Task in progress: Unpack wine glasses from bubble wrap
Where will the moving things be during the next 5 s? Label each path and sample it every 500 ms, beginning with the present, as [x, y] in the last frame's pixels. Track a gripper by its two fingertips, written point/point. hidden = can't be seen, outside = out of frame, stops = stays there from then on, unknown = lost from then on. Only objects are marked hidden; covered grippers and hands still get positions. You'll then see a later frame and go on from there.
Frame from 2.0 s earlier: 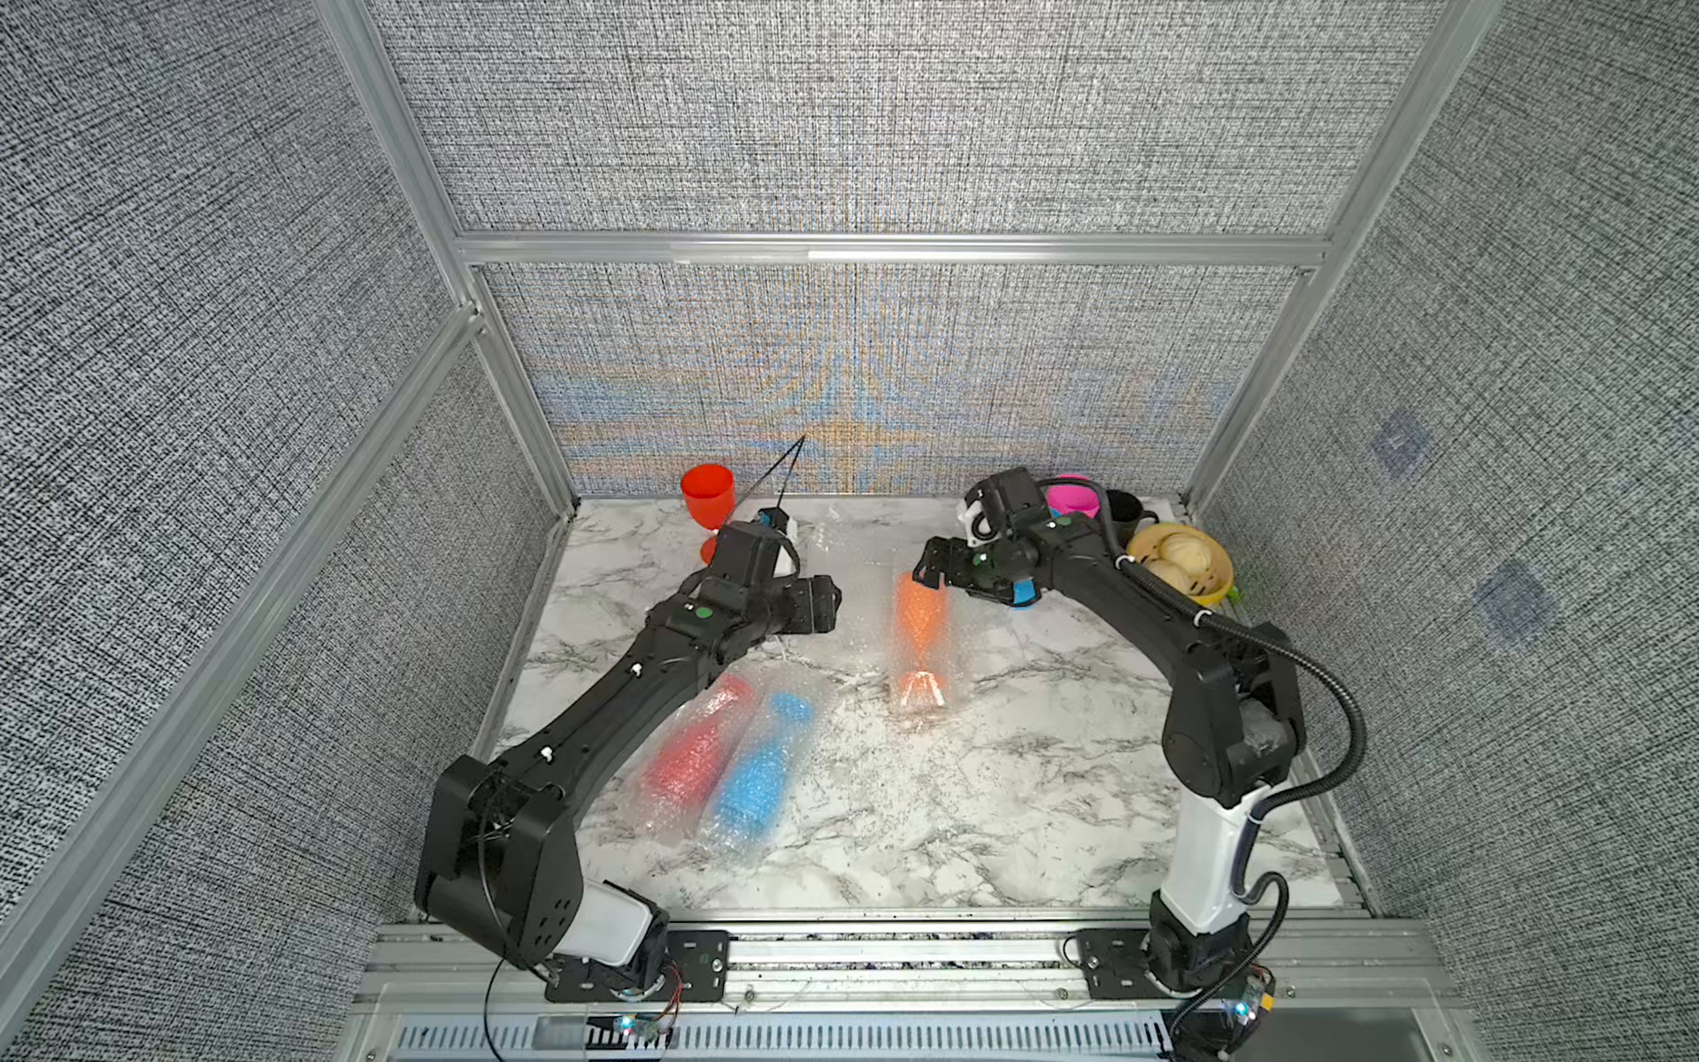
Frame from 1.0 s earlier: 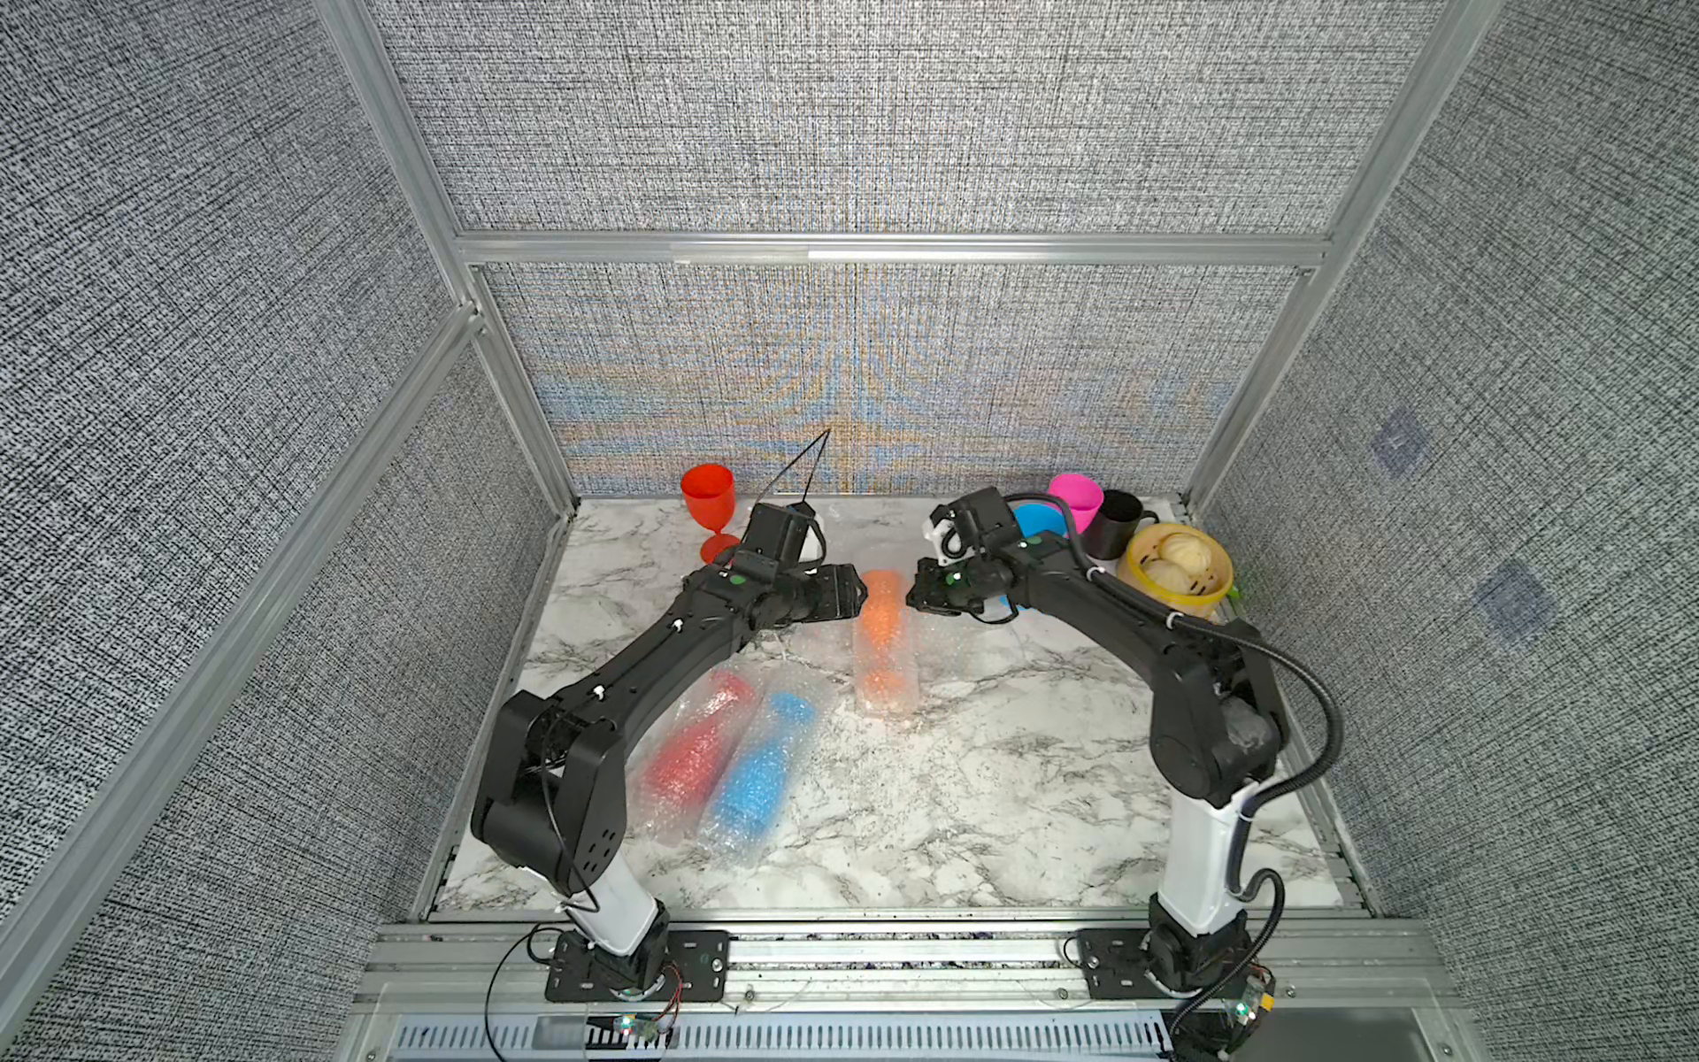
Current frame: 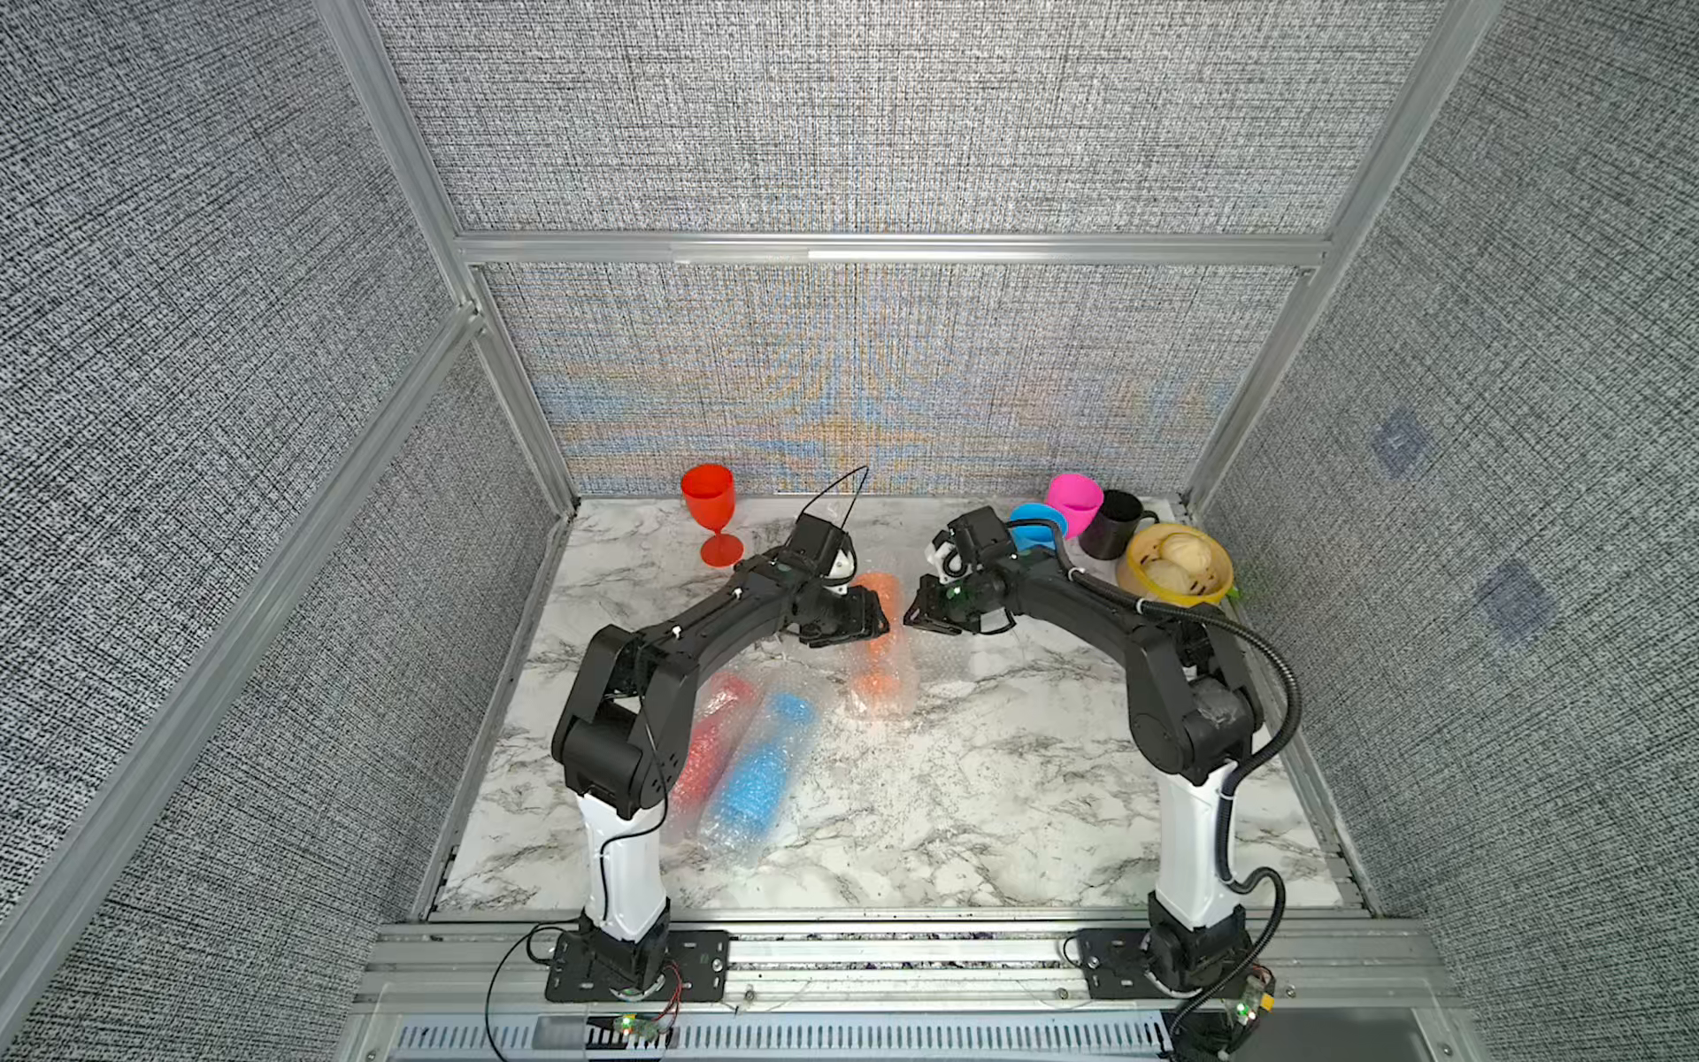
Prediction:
orange wine glass: [879, 637] [879, 637] [882, 630] [885, 615] [887, 597] [884, 592] [884, 594] [884, 596] [884, 597] [867, 565] [852, 542]
clear bubble wrap sheet: [884, 640] [884, 640] [887, 634] [889, 622] [889, 605] stops
robot's left gripper: [851, 635]/[888, 629] [853, 644]/[884, 641] [857, 643]/[880, 641] [873, 617]/[874, 617] [864, 607]/[865, 606] [841, 603]/[854, 596] [826, 559]/[852, 549] [853, 620]/[884, 617] [881, 630]/[890, 629] [861, 598]/[866, 597] [851, 586]/[857, 586]
robot's right gripper: [905, 620]/[913, 623] [893, 617]/[905, 619] [899, 629]/[907, 630] [905, 603]/[906, 603] [925, 595]/[925, 595] [941, 602]/[941, 603] [941, 601]/[942, 601] [939, 606]/[943, 606] [937, 611]/[941, 612] [937, 609]/[950, 612] [931, 569]/[966, 576]

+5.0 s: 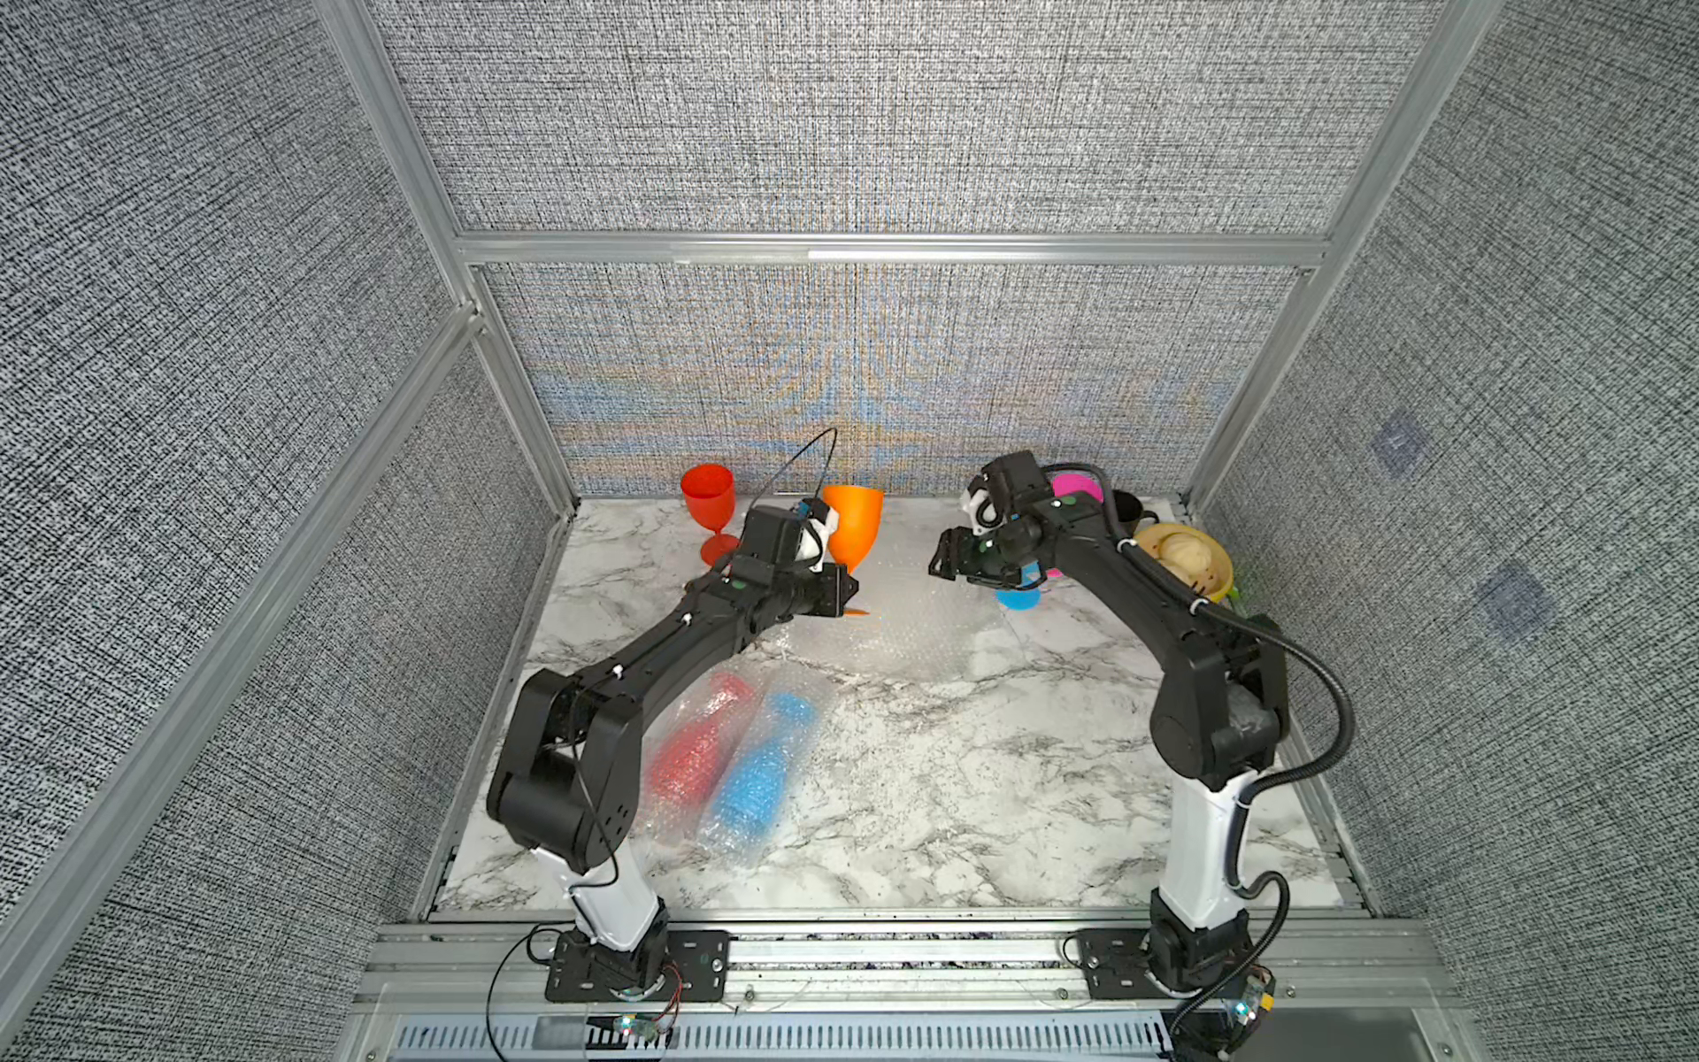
orange wine glass: [852, 542] [876, 571] [881, 572] [885, 577] [904, 572] [981, 582] [1071, 585] [1108, 577] [1109, 561] stops
robot's left gripper: [851, 586]/[857, 586] [864, 600]/[868, 604] [866, 593]/[870, 599] [871, 600]/[875, 606] [865, 578]/[889, 611] [852, 543]/[889, 579] [835, 530]/[876, 553] [834, 530]/[875, 552] [832, 529]/[873, 550] [819, 523]/[863, 540] [771, 532]/[830, 527]
robot's right gripper: [931, 569]/[966, 576] [953, 514]/[983, 522] [926, 540]/[947, 546] [924, 544]/[925, 544] [945, 544]/[945, 544] [1032, 568]/[1033, 568] [1134, 579]/[1134, 579] [1156, 541]/[1156, 541] [1152, 539]/[1153, 539] [1151, 519]/[1184, 532] [1059, 548]/[1096, 555]

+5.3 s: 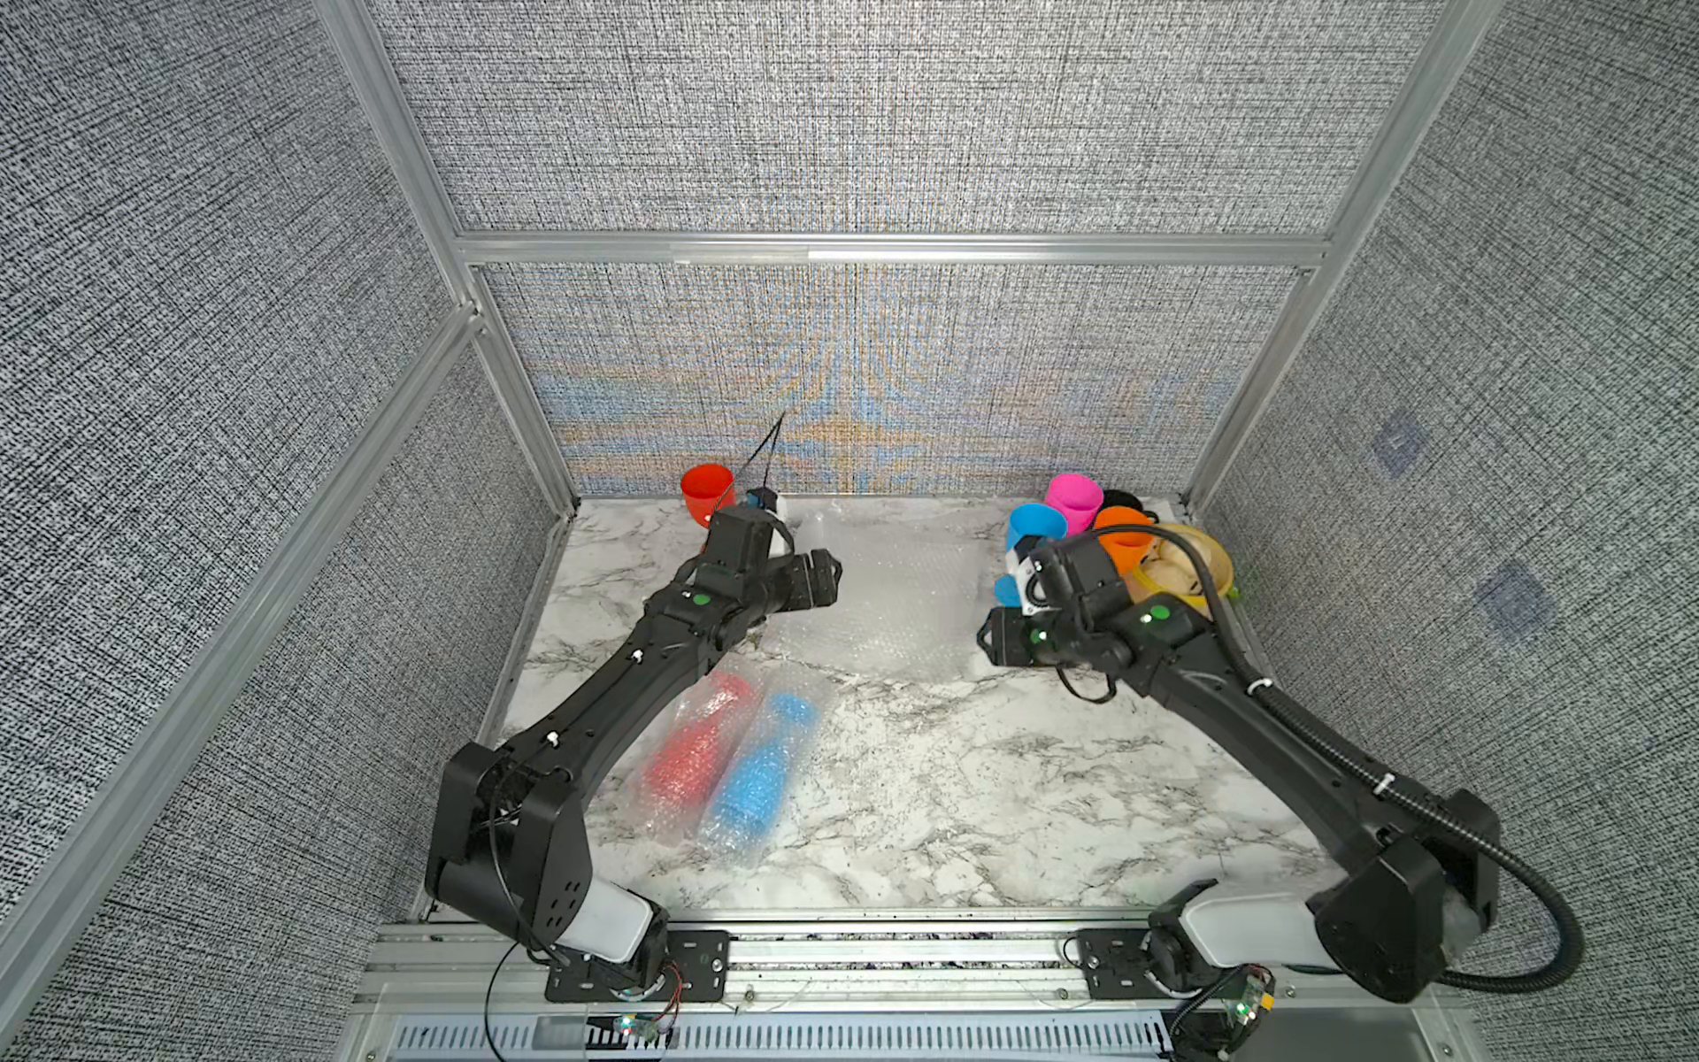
blue wine glass: [759, 767] [759, 767] [765, 778] [785, 782] [801, 785] [808, 788] [810, 791] [819, 789] [837, 784] [871, 779] [911, 786]
clear bubble wrap sheet: [765, 765] [765, 765] [767, 775] [785, 780] [799, 785] [805, 787] [807, 788] [814, 789] [828, 787] [850, 788] [875, 790]
robot's left gripper: [784, 575]/[839, 568] [735, 724]/[796, 716] [746, 759]/[808, 766] [765, 773]/[815, 781] [786, 755]/[836, 760] [789, 762]/[843, 768] [779, 771]/[836, 776] [715, 770]/[780, 768] [739, 795]/[798, 781] [792, 772]/[841, 761] [806, 742]/[855, 737]
robot's right gripper: [980, 637]/[1012, 637] [912, 703]/[937, 699] [919, 717]/[943, 710] [927, 723]/[952, 716] [945, 709]/[971, 702] [936, 720]/[961, 715] [883, 742]/[905, 739] [849, 749]/[874, 745] [846, 754]/[870, 751] [865, 757]/[893, 751] [898, 769]/[928, 762]

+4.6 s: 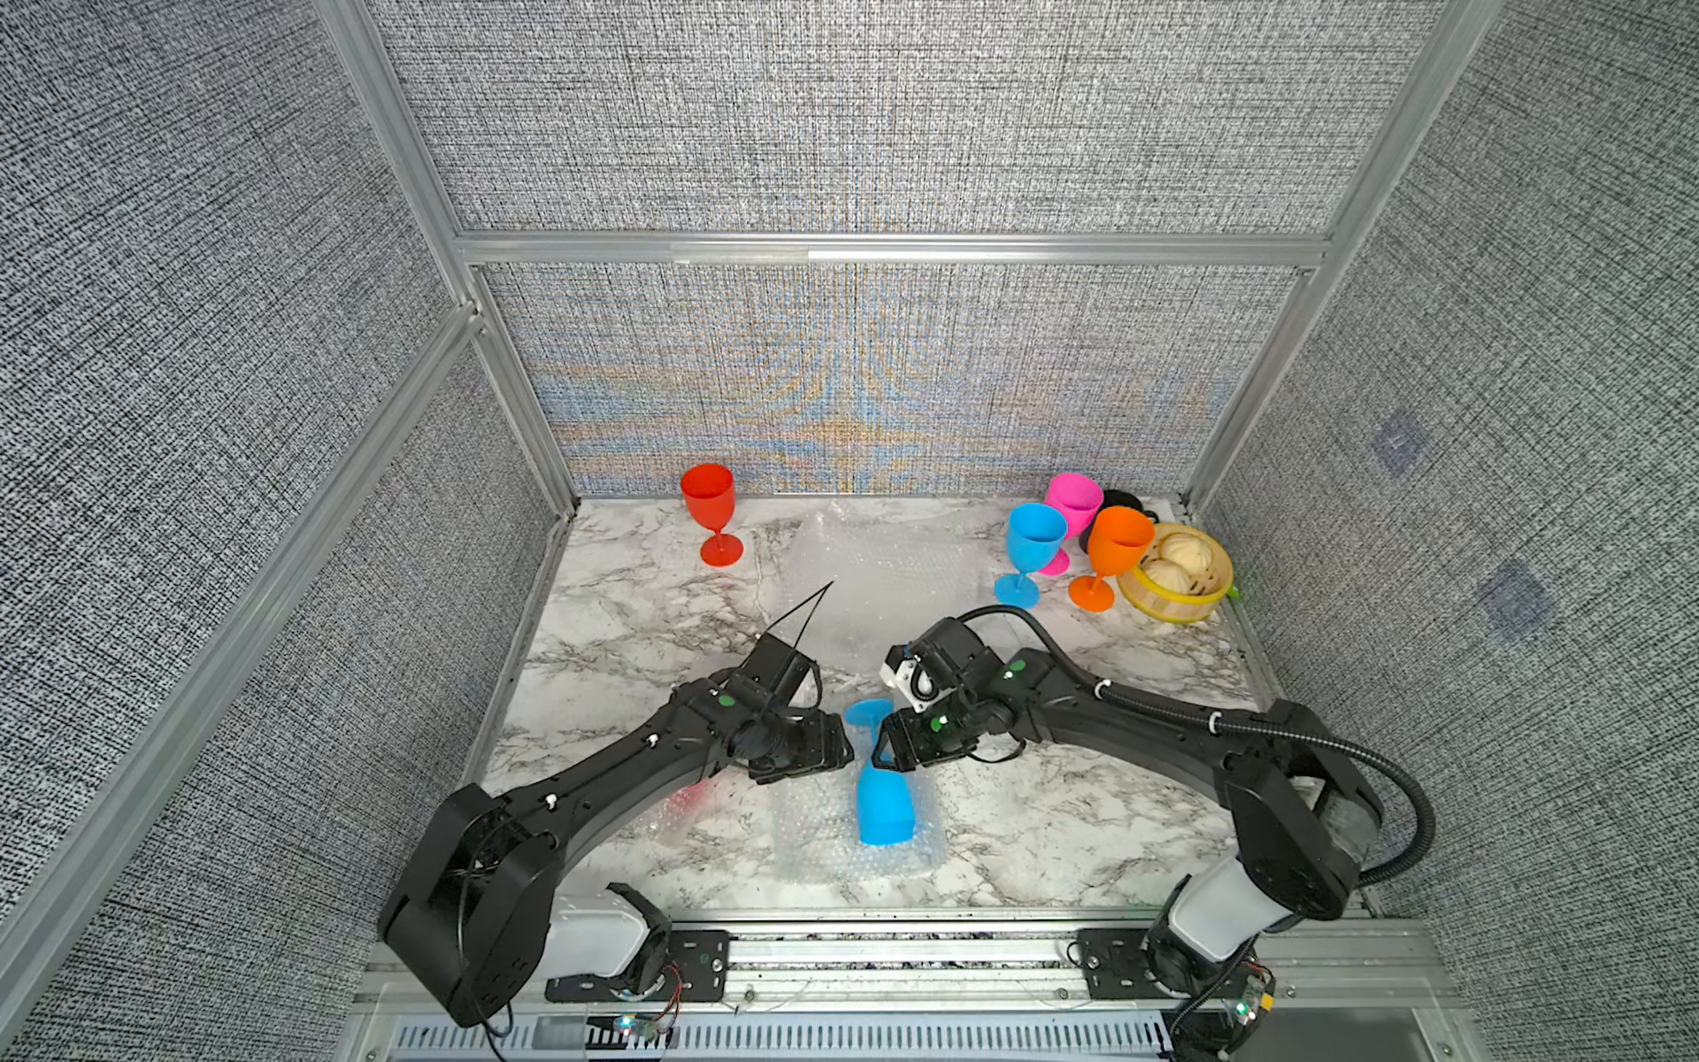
blue wine glass: [881, 778] [921, 789] [926, 789] [926, 789] [942, 791] [953, 754] [905, 635] [745, 561] [648, 533] stops
robot's left gripper: [803, 767]/[851, 757] [804, 731]/[855, 731] [864, 709]/[902, 731] [902, 708]/[927, 726] [914, 715]/[920, 720] [905, 692]/[906, 692] [842, 614]/[844, 614] [694, 588]/[694, 587] [611, 586]/[611, 585] stops
robot's right gripper: [874, 763]/[904, 756] [902, 756]/[933, 749] [932, 728]/[964, 724] [970, 715]/[1000, 713] [968, 718]/[996, 717] [977, 708]/[1006, 707] [997, 672]/[1028, 673] [984, 675]/[1012, 676] [979, 682]/[1007, 682] [978, 660]/[1007, 659] [972, 652]/[999, 651]

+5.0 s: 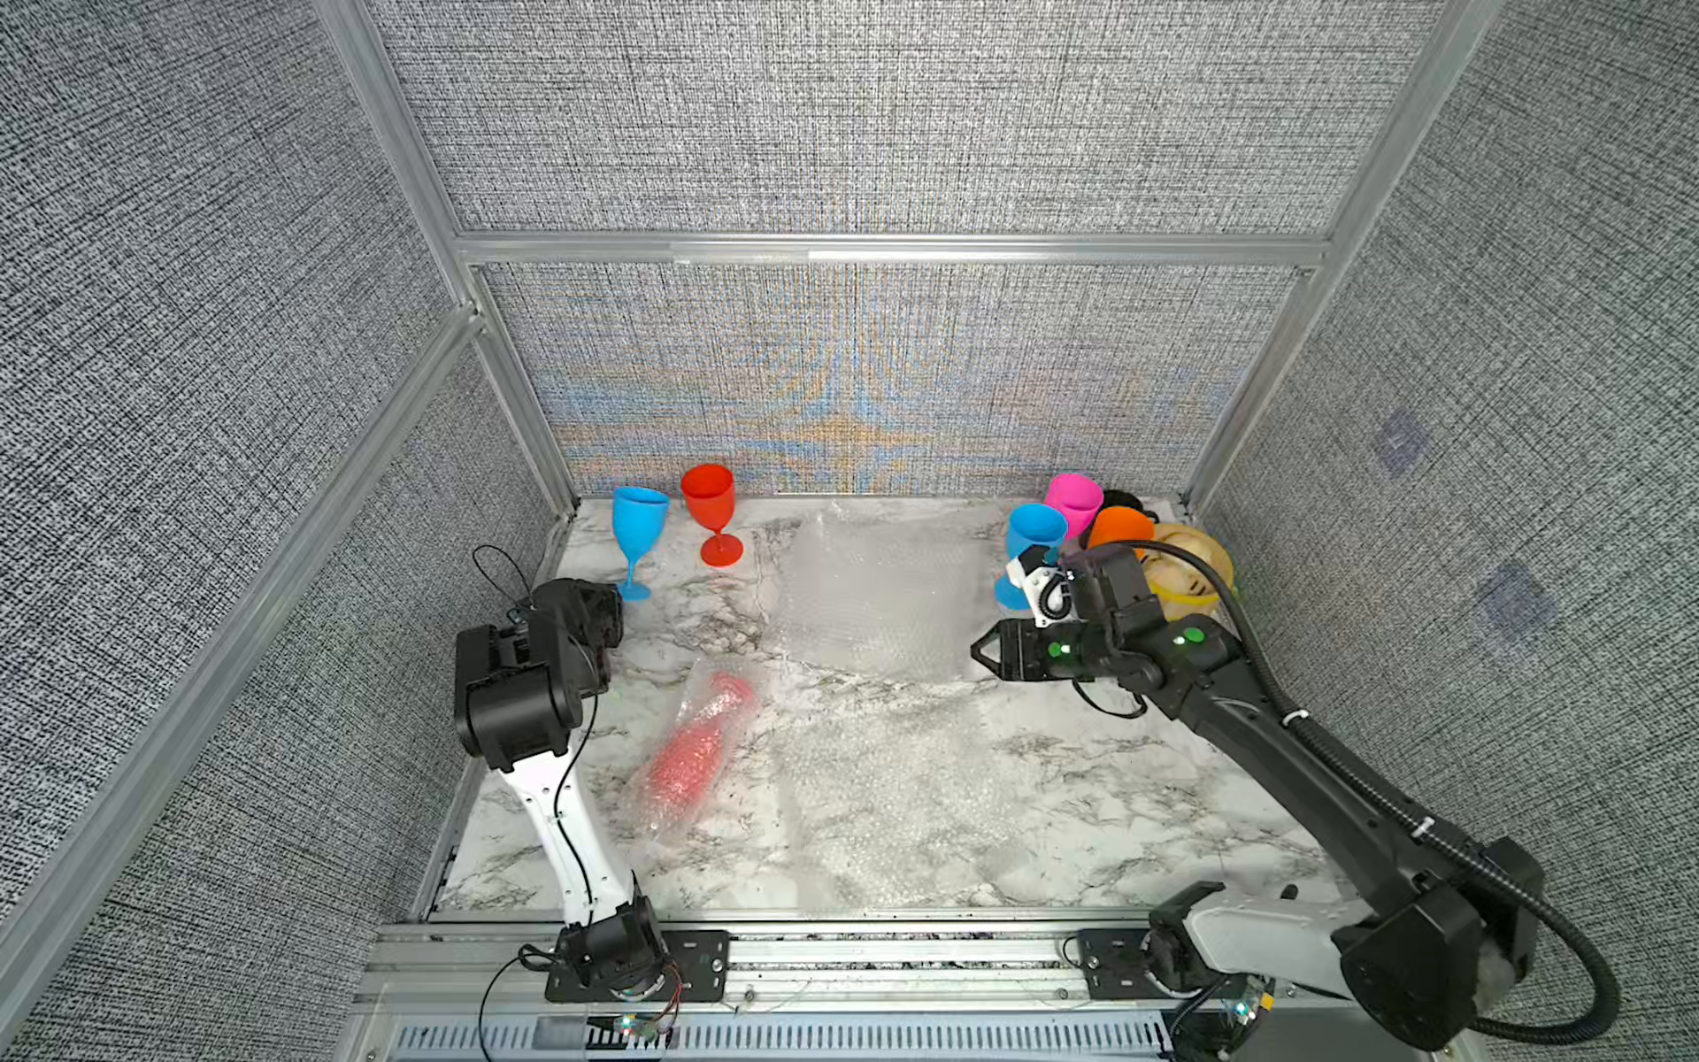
blue wine glass: [637, 539] [640, 539] [645, 539] [632, 550] [626, 562] stops
robot's left gripper: [612, 589]/[612, 588] [616, 590]/[616, 588] [620, 588]/[620, 586] [626, 601]/[626, 596] [623, 611]/[625, 595] [610, 629]/[613, 611] [610, 658]/[620, 635] [647, 709]/[710, 673] [659, 740]/[732, 735] [654, 755]/[725, 762] [684, 786]/[755, 776]
robot's right gripper: [972, 652]/[999, 651] [971, 652]/[999, 652] [970, 653]/[998, 652] [973, 654]/[1001, 653] [975, 655]/[1004, 655] [978, 656]/[1007, 656] [965, 673]/[995, 672] [950, 694]/[981, 690] stops

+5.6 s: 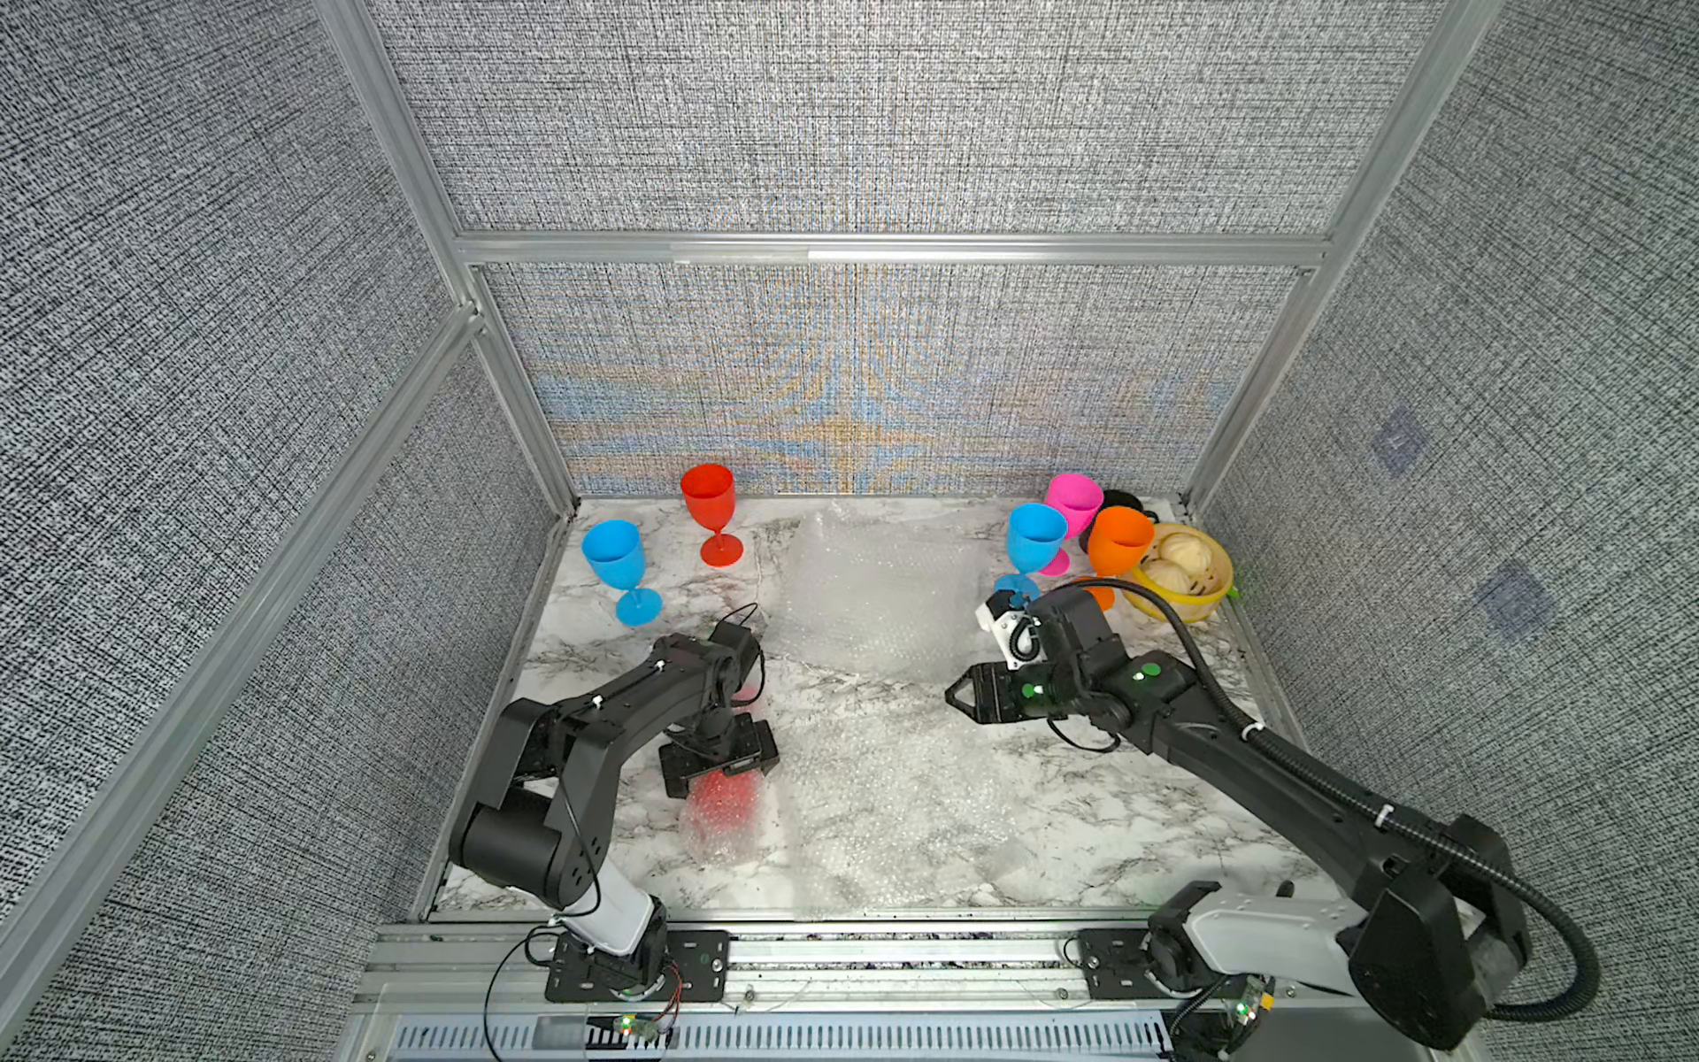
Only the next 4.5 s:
red wine glass: [730, 762] [730, 758] [767, 746] [813, 733] [848, 721] [843, 713] [845, 707] [849, 710] stops
clear bubble wrap sheet: [730, 765] [730, 760] [767, 749] [813, 735] [849, 724] [845, 718] [848, 712] [852, 716] stops
robot's left gripper: [694, 797]/[762, 775] [704, 789]/[756, 771] [699, 746]/[752, 728] [806, 743]/[854, 717] [829, 751]/[875, 723] [824, 743]/[871, 718] [821, 733]/[871, 711] [826, 741]/[876, 725] stops
robot's right gripper: [946, 697]/[975, 694] [947, 696]/[976, 694] [947, 695]/[976, 693] [947, 693]/[977, 691] [905, 758]/[931, 755] [866, 754]/[886, 758] [861, 695]/[884, 701] [877, 678]/[901, 684] [890, 676]/[894, 677] [902, 666]/[913, 668]

